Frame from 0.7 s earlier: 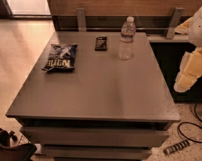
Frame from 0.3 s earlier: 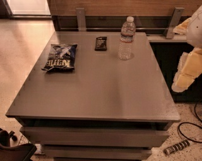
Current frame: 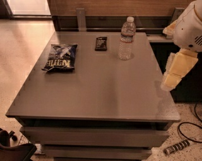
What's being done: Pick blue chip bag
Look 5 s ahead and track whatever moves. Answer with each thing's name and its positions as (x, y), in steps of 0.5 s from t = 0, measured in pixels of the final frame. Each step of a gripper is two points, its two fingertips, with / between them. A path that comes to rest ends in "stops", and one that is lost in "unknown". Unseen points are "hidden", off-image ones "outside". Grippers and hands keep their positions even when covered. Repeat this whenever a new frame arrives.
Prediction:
robot gripper: (165, 89)/(165, 79) (136, 85)/(135, 76) (118, 82)/(118, 73) (106, 80)/(107, 70) (99, 72)/(100, 64) (86, 60)/(88, 53) (76, 55)/(79, 49) (67, 57)/(70, 50) (57, 64)/(61, 56) (52, 68)/(55, 59) (50, 71)/(54, 61)

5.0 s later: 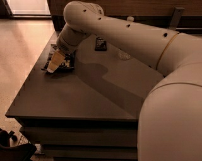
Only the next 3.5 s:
blue chip bag: (61, 58) (61, 58) (60, 58) (59, 58) (59, 58) (59, 54) (59, 46) (59, 37)
robot gripper: (50, 71)/(54, 61) (51, 71)/(55, 61) (52, 72)/(56, 61) (53, 70)/(56, 61) (54, 68)/(56, 62) (55, 64)/(57, 59) (55, 56)/(57, 52) (56, 49)/(57, 45)

